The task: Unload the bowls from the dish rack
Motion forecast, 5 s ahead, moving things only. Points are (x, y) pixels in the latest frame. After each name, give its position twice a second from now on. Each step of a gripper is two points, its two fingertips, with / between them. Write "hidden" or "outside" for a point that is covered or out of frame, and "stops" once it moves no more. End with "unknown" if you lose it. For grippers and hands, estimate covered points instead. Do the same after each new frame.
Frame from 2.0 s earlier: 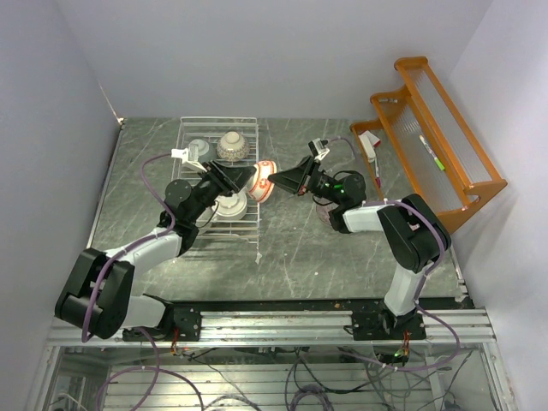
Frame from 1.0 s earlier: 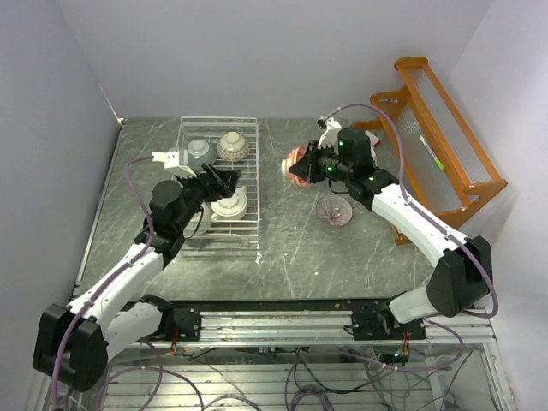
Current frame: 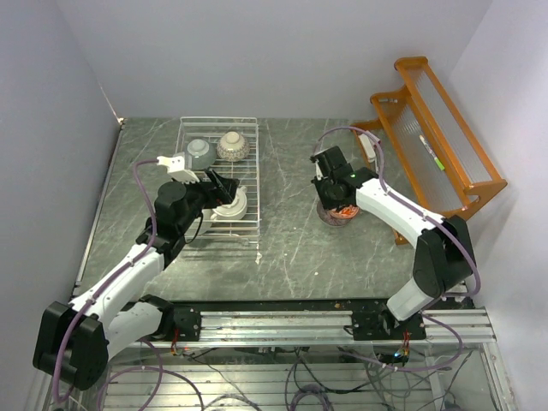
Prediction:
robot's left gripper: (214, 183)/(237, 180) (214, 184)/(236, 181) (213, 185)/(236, 182) (213, 185)/(236, 182) (213, 186)/(236, 183) (211, 188)/(235, 185) (204, 163)/(230, 158) (194, 139)/(218, 135) (190, 143)/(214, 140) (189, 144)/(208, 141) (188, 143)/(206, 142)
robot's right gripper: (326, 205)/(328, 204) (321, 211)/(324, 209) (316, 211)/(325, 207) (317, 209)/(318, 208) (315, 210)/(317, 210) (315, 207)/(319, 206) (312, 201)/(329, 195) (312, 195)/(332, 189) (310, 198)/(331, 192) stops

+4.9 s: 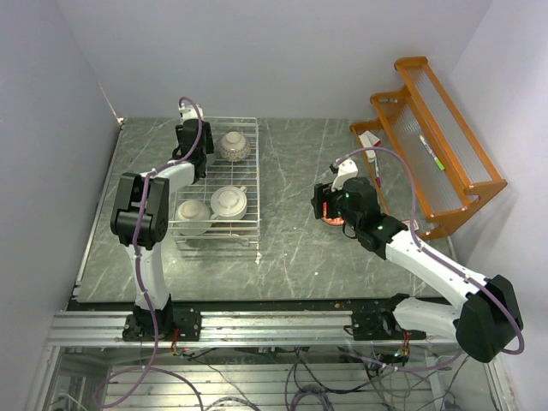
pale blue bowl: (200, 153) (200, 153) (200, 153) (199, 151) (206, 153) (219, 158) (230, 161) (237, 166) (238, 169) stops
robot's left gripper: (189, 143)/(205, 141) (192, 143)/(203, 142) (191, 143)/(204, 142) (190, 144)/(203, 143) (192, 132)/(205, 130) (204, 142)/(217, 140) (214, 149)/(225, 147) (221, 156)/(230, 153) (222, 158)/(231, 155) stops
robot's right gripper: (312, 200)/(332, 194) (313, 200)/(333, 194) (313, 200)/(333, 194) (312, 200)/(332, 195) (311, 201)/(331, 195) (293, 196)/(314, 189) (272, 180)/(282, 176) (273, 170)/(269, 177) (260, 167)/(255, 173) (244, 169)/(241, 175) (241, 171)/(241, 172)

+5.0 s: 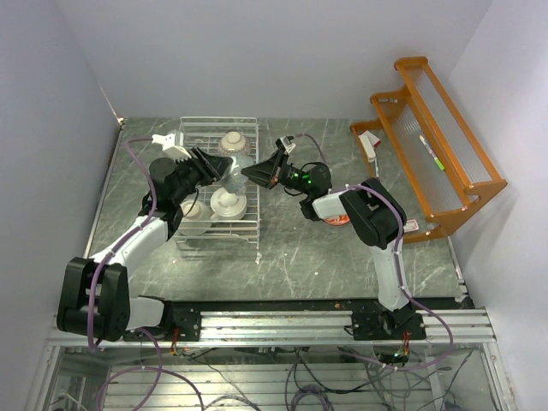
pale blue bowl: (237, 173) (241, 178) (276, 171) (333, 175) (344, 196) (340, 204) (338, 207) stops
robot's left gripper: (222, 162)/(231, 159) (213, 161)/(230, 158) (203, 164)/(223, 161) (205, 172)/(224, 169) (207, 174)/(225, 171) (209, 178)/(227, 175) (209, 180)/(227, 177) (209, 184)/(227, 180) (202, 190)/(222, 187) (191, 201)/(212, 196) (182, 202)/(210, 197)
robot's right gripper: (241, 171)/(241, 172) (245, 176)/(245, 176) (259, 166)/(259, 165) (309, 179)/(311, 178) (328, 200)/(330, 199) (325, 209)/(327, 208) (320, 212)/(326, 209) (323, 204)/(330, 202) (323, 209)/(325, 208) (322, 208)/(326, 206) (320, 205)/(334, 201)

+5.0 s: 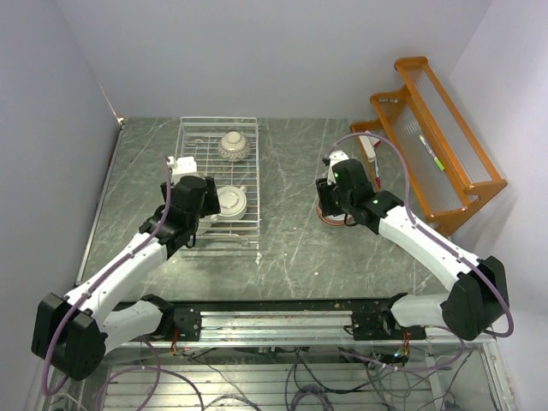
white bowl with green pattern: (193, 217) (193, 217) (193, 217) (195, 214) (196, 209) (203, 198) (222, 183) (246, 186) (258, 185) stops
robot's left gripper: (183, 200)/(211, 196) (174, 210)/(203, 206) (179, 210)/(203, 206) (186, 205)/(202, 203) (185, 204)/(201, 201) (186, 186)/(203, 184) (203, 174)/(219, 171) (228, 179)/(240, 177) (239, 176)/(248, 175) (242, 178)/(251, 177) (242, 179)/(251, 178)
robot's right gripper: (320, 204)/(333, 201) (319, 207)/(339, 201) (320, 207)/(341, 201) (320, 206)/(341, 201) (320, 206)/(340, 201) (317, 206)/(338, 200) (287, 205)/(302, 198) (277, 200)/(284, 194) (280, 193)/(280, 193) (277, 188)/(273, 191) (275, 185)/(272, 187)

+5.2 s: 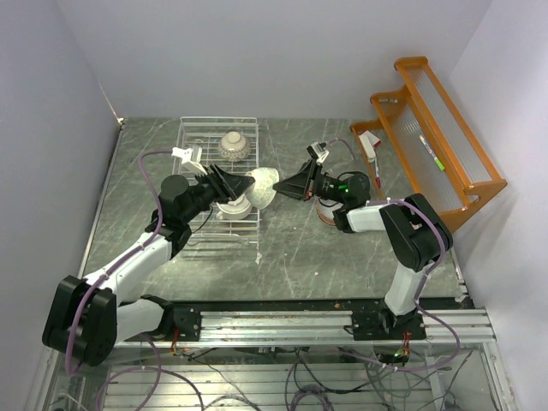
white bowl with green pattern: (261, 187) (262, 188) (268, 183) (303, 172) (338, 189) (341, 201) (340, 201) (337, 203) stops
robot's left gripper: (243, 179)/(252, 178) (243, 180)/(252, 179) (230, 175)/(246, 175) (225, 178)/(243, 178) (226, 179)/(244, 179) (227, 180)/(245, 179) (227, 181)/(245, 180) (227, 181)/(245, 180) (227, 181)/(246, 180) (220, 151)/(246, 149) (221, 146)/(245, 146)
robot's right gripper: (273, 186)/(272, 187) (272, 188)/(272, 189) (274, 189)/(274, 189) (301, 170)/(302, 170) (329, 187)/(331, 187) (324, 206)/(325, 205) (327, 205)/(328, 204) (322, 208)/(325, 207) (319, 203)/(330, 197) (311, 196)/(327, 190) (306, 191)/(323, 186)

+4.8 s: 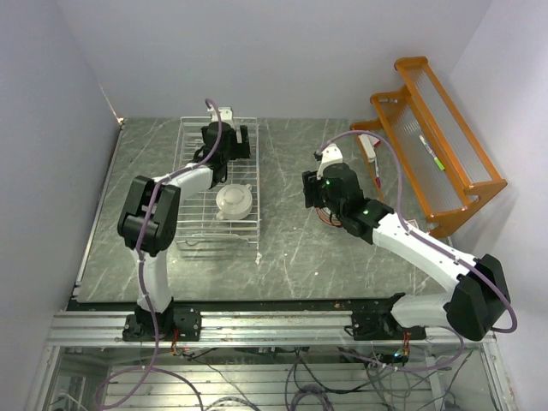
brown speckled bowl: (233, 146) (233, 146) (233, 146) (229, 151) (223, 146) (222, 149) (236, 153) (236, 160) stops
robot's left gripper: (222, 144)/(246, 144) (221, 139)/(244, 141) (225, 136)/(239, 137) (220, 139)/(233, 139) (211, 134)/(225, 133) (208, 140)/(219, 136) (219, 146)/(227, 142) (221, 154)/(226, 149) stops
robot's right gripper: (305, 189)/(322, 184) (306, 191)/(323, 186) (307, 191)/(324, 186) (306, 192)/(322, 187) (302, 195)/(319, 190) (287, 184)/(302, 179) (268, 167)/(280, 166) (256, 167)/(262, 167) (237, 167)/(242, 166) (237, 164)/(239, 164) (237, 165)/(237, 165)

